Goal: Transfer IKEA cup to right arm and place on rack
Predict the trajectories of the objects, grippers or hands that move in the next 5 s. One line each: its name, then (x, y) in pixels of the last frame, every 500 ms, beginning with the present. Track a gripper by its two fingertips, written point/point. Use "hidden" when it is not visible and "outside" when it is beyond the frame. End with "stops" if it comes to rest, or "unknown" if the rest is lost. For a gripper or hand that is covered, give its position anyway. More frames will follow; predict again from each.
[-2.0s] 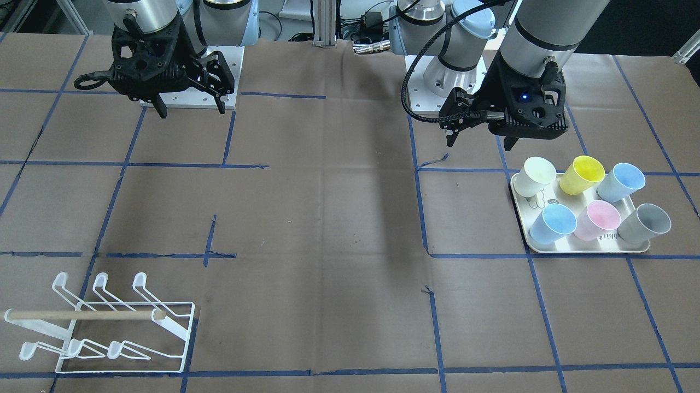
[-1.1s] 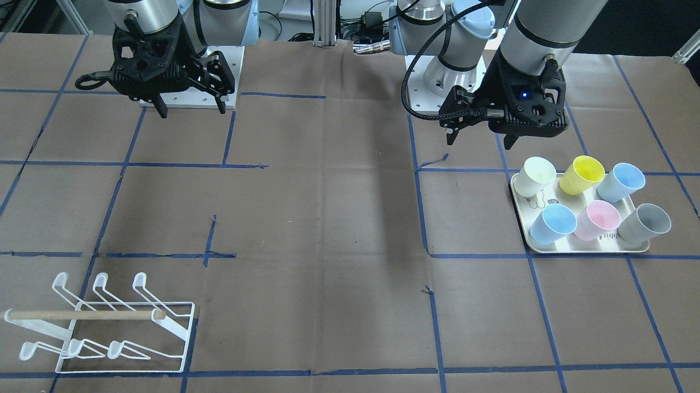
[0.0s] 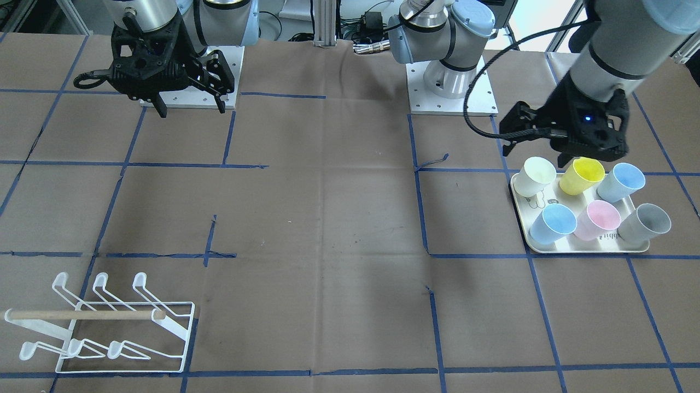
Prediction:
light blue cup: (553, 224) (553, 224) (553, 224) (553, 224) (553, 224) (553, 224) (565, 223) (584, 222) (603, 221) (582, 245) (547, 278)
robot's left gripper: (555, 163)/(505, 153) (594, 190)/(548, 182) (581, 217)/(540, 213) (560, 219)/(522, 217) (551, 217)/(514, 216) (556, 215)/(520, 214) (549, 217)/(529, 217) (542, 219)/(541, 219) (586, 211)/(585, 211) (598, 215)/(596, 215) (565, 264)/(564, 264)
robot's right gripper: (221, 111)/(168, 115) (221, 111)/(168, 115) (221, 111)/(168, 116) (221, 112)/(169, 116) (221, 111)/(169, 116) (222, 111)/(169, 116) (222, 111)/(170, 116) (223, 111)/(171, 116) (244, 124)/(194, 133) (282, 146)/(236, 166) (318, 156)/(279, 180)

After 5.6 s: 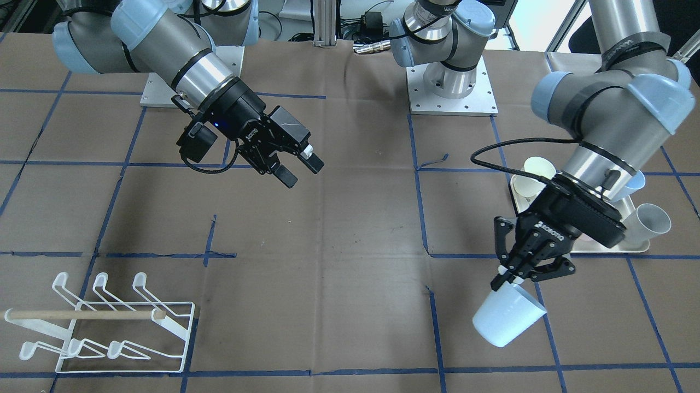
light blue cup: (509, 314) (454, 289) (400, 265) (353, 243) stops
robot's left gripper: (495, 289)/(494, 288) (411, 260)/(410, 259) (354, 234)/(353, 233) (347, 219)/(346, 218) stops
robot's right gripper: (318, 169)/(295, 183) (311, 184)/(300, 195) (294, 203)/(287, 209) (288, 209)/(283, 212) (292, 220)/(288, 222) (317, 224)/(311, 224) (334, 234)/(326, 233) (347, 241)/(337, 238) (353, 247)/(342, 244) (354, 250)/(344, 247) (355, 252)/(346, 248)

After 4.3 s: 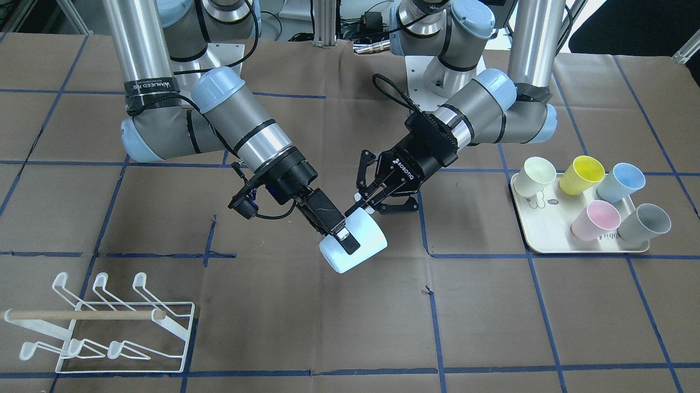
light blue cup: (353, 241) (354, 241) (355, 241) (356, 240) (353, 245) (325, 261) (270, 287) (212, 313) (140, 337) (92, 358) (68, 371)
robot's left gripper: (348, 218)/(346, 216) (348, 219)/(347, 217) (350, 221)/(347, 218) (355, 227)/(347, 217) (380, 232)/(345, 196) (428, 221)/(387, 186) (472, 213)/(428, 185) (492, 210)/(447, 195) (486, 174)/(439, 171) (504, 138)/(455, 140) (512, 132)/(461, 134)
robot's right gripper: (353, 249)/(343, 246) (354, 251)/(345, 248) (356, 252)/(349, 249) (357, 252)/(350, 249) (356, 253)/(349, 250) (334, 272)/(329, 267) (289, 290)/(278, 292) (225, 321)/(196, 325) (153, 344)/(114, 347) (111, 377)/(62, 382) (81, 385)/(37, 387)

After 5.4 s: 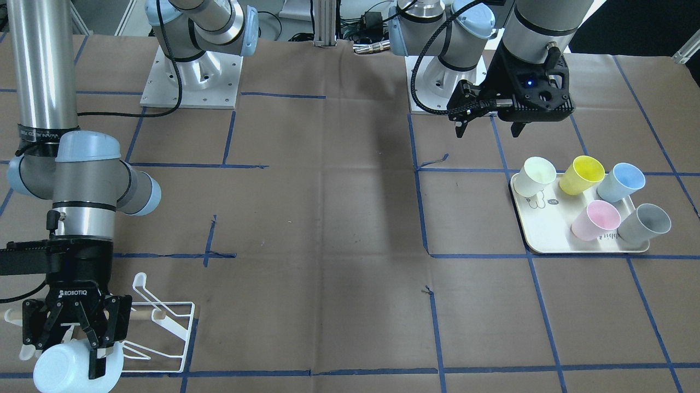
light blue cup: (78, 367) (82, 364) (87, 361) (91, 357) (98, 354) (112, 351) (129, 349) stops
white cup: (535, 177) (535, 177) (535, 177) (535, 177) (535, 177) (535, 177) (535, 177) (535, 177) (535, 176) (550, 175) (581, 174)
robot's left gripper: (512, 134)/(461, 134) (540, 136)/(495, 134) (562, 135)/(521, 132) (563, 137)/(525, 134) (554, 149)/(516, 147) (546, 162)/(510, 161) (538, 169)/(504, 168) (537, 175)/(504, 174) (531, 173)/(514, 172) (531, 172)/(530, 172) (574, 162)/(573, 162)
robot's right gripper: (93, 378)/(50, 379) (98, 374)/(56, 375) (101, 369)/(61, 369) (106, 367)/(66, 367) (113, 363)/(75, 363) (119, 362)/(79, 362) (124, 358)/(71, 359) (107, 363)/(49, 365) (103, 349)/(36, 355) (162, 318)/(90, 332) (233, 296)/(175, 316)

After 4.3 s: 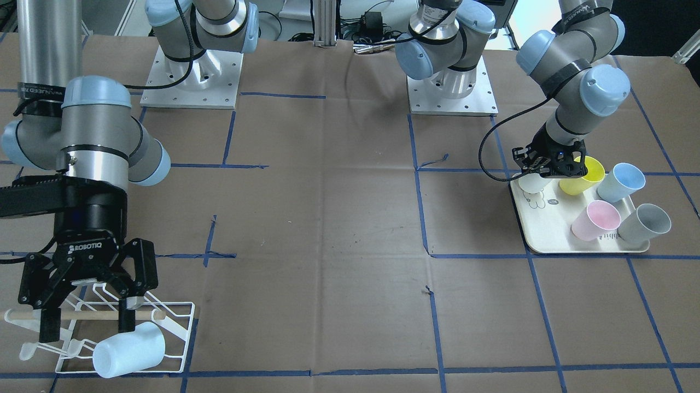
white cup: (536, 176) (567, 174) (598, 173) (605, 199) (580, 258) (521, 274) (449, 274) (407, 271) (400, 263) (395, 256) (393, 254)
robot's left gripper: (526, 172)/(522, 172) (551, 170)/(549, 170) (597, 151)/(595, 151) (592, 187)/(590, 187) (567, 247)/(565, 246) (508, 261)/(507, 260) (426, 266)/(424, 264) (389, 249)/(388, 247) (388, 245)/(386, 244) (377, 240)/(376, 238) (377, 238)/(375, 236)
robot's right gripper: (123, 332)/(52, 342) (202, 306)/(137, 324) (266, 286)/(218, 306) (299, 273)/(265, 289) (314, 262)/(293, 273) (319, 257)/(302, 266) (319, 255)/(306, 262) (317, 255)/(307, 262) (311, 264)/(310, 262) (318, 265)/(316, 263) (339, 255)/(335, 257)

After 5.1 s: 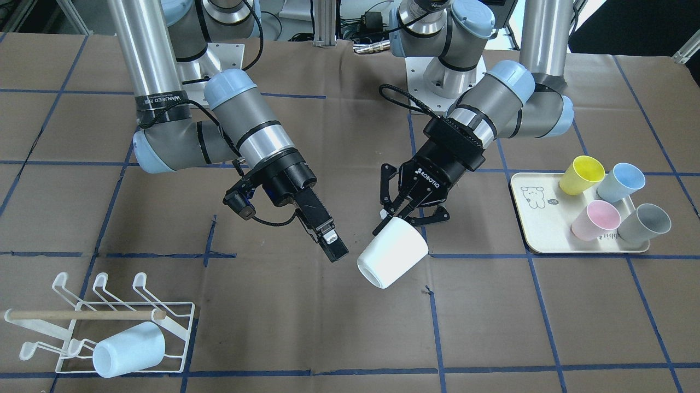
white cup: (393, 253) (393, 253) (393, 253) (393, 253) (393, 253) (399, 249) (401, 248) (392, 254) (344, 275) (269, 307) (197, 337)
robot's left gripper: (377, 238)/(375, 236) (376, 237)/(375, 236) (376, 237)/(375, 236) (377, 238)/(375, 236) (377, 238)/(376, 237) (380, 240)/(377, 237) (401, 252)/(372, 230) (428, 246)/(381, 213) (482, 217)/(433, 192) (519, 214)/(471, 196) (527, 209)/(478, 201)
robot's right gripper: (341, 255)/(338, 257) (366, 262)/(361, 263) (380, 264)/(373, 265) (385, 268)/(377, 269) (387, 272)/(380, 272) (395, 267)/(388, 268) (398, 265)/(390, 266) (391, 269)/(384, 270) (359, 288)/(355, 289) (289, 322)/(274, 331) (201, 347)/(165, 364)

